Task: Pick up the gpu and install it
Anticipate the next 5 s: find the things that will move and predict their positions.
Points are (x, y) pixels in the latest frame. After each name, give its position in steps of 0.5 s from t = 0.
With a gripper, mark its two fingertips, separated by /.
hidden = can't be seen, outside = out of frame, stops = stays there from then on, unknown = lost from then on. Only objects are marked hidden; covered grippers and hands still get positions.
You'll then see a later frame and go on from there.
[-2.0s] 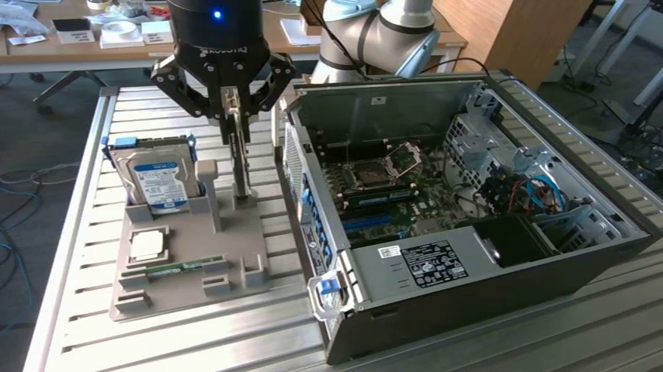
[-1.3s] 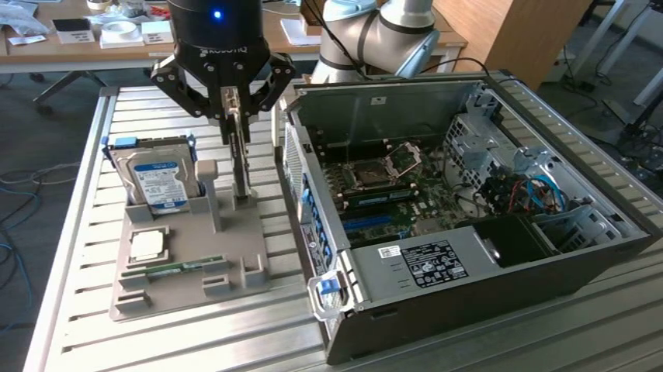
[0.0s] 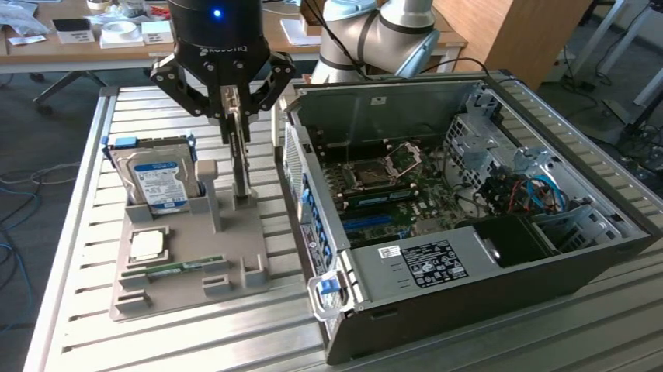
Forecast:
graphics card: (237, 142) (237, 142) (237, 138) (236, 132) (236, 128) (235, 123) (235, 120) (235, 119) stops
gripper: (244, 139)/(229, 141) (244, 139)/(229, 141) (244, 138)/(229, 139) (244, 134)/(228, 135) (243, 129)/(228, 131) (243, 124)/(227, 126) stops

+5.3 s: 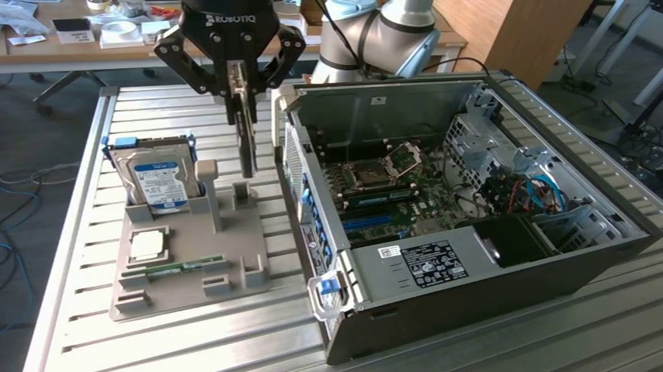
graphics card: (242, 118) (255, 117) (269, 115) (284, 115) (299, 114) (314, 113) (329, 112) (345, 111) (360, 111) (375, 110) (389, 108)
gripper: (250, 121)/(234, 122) (260, 120)/(244, 121) (273, 118)/(258, 120) (287, 117)/(272, 118) (301, 115)/(287, 116) (315, 113)/(300, 114) (328, 112)/(314, 113) (344, 110)/(330, 111) (360, 108)/(347, 110) (376, 107)/(363, 108) (391, 105)/(378, 107)

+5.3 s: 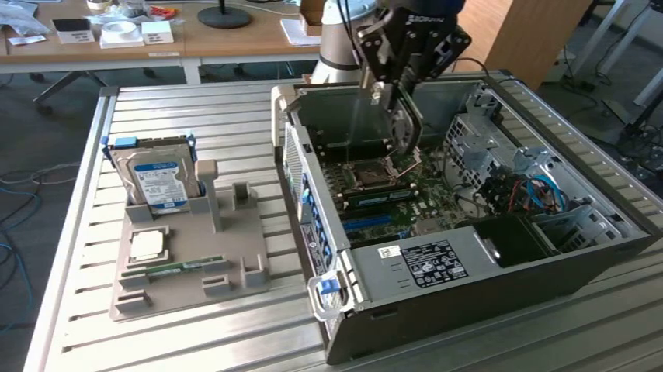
graphics card: (398, 107) (408, 106) (414, 106) (419, 105) (423, 104) (426, 104) (429, 103) (432, 103) (435, 102) stops
gripper: (399, 105)/(386, 106) (412, 104)/(399, 105) (418, 103)/(406, 104) (419, 103)/(407, 104) (427, 102)/(415, 103) (433, 102)/(421, 103) (436, 101)/(425, 102) (438, 101)/(426, 102) (439, 101)/(427, 102) stops

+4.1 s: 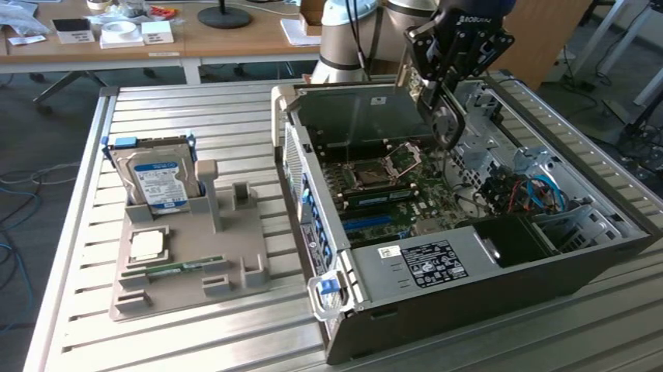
gripper: (439, 101)/(427, 102) (442, 101)/(431, 102) (444, 101)/(433, 102) (445, 101)/(433, 102) (445, 101)/(434, 102) (446, 101)/(435, 101) (449, 100)/(437, 101) stops

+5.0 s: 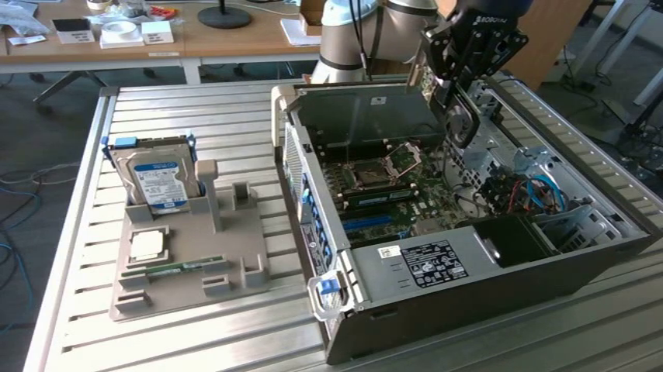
graphics card: (449, 99) (455, 98) (459, 98) (463, 97) (465, 97) (466, 97) (467, 97) (469, 97) stops
gripper: (453, 100)/(442, 101) (458, 100)/(447, 100) (464, 99)/(453, 100) (468, 99)/(457, 100) (468, 99)/(457, 100) (469, 99)/(458, 99) (473, 98)/(462, 99) (477, 98)/(466, 99) stops

